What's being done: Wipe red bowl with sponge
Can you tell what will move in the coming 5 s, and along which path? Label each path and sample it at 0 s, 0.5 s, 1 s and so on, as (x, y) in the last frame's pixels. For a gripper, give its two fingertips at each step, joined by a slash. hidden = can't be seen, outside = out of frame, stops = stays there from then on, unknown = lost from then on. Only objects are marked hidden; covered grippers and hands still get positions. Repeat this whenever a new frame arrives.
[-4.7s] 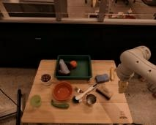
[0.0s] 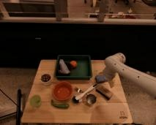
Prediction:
robot's right gripper: (110, 86)/(100, 75) (111, 86)/(100, 75) (110, 84)/(99, 74) (109, 84)/(100, 72) (108, 84)/(101, 72) (107, 84)/(101, 71) (106, 85)/(102, 71) (105, 84)/(102, 71) (104, 84)/(100, 72) (104, 81)/(102, 76) (104, 78)/(104, 77)

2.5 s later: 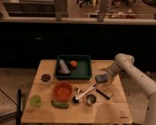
blue sponge: (102, 78) (102, 78) (102, 78) (102, 78) (102, 77) (103, 77) (101, 77) (97, 79) (93, 80) (89, 82) (85, 83)
robot's right gripper: (107, 84)/(101, 71) (106, 85)/(102, 71) (105, 84)/(102, 71) (104, 84)/(100, 72) (104, 81)/(102, 76) (104, 78)/(104, 77) (105, 76)/(105, 76) (104, 75)/(104, 74) (100, 77)/(99, 76) (95, 79)/(94, 78) (90, 80)/(89, 80)

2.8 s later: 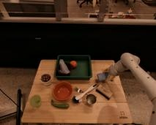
blue sponge: (103, 76) (99, 78) (95, 80) (91, 81) (87, 83) (83, 84) (79, 86) (75, 88) (71, 89) (68, 91) (66, 92)
robot's right gripper: (105, 77)/(105, 76) (105, 76)/(104, 75) (102, 76)/(102, 75) (98, 78)/(97, 77) (92, 80)/(92, 79) (86, 82)/(86, 81) (81, 84)/(80, 83) (78, 85)/(77, 84) (73, 87)/(73, 86) (71, 89)/(70, 88) (68, 90)/(67, 89)

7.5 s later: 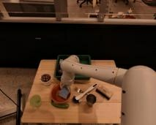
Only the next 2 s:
blue sponge: (64, 93) (64, 89) (59, 87) (57, 90) (60, 94)
robot's right gripper: (65, 90)/(64, 90) (66, 86)/(65, 86) (60, 85)/(59, 84) (57, 88)/(56, 88) (60, 92)/(59, 92)

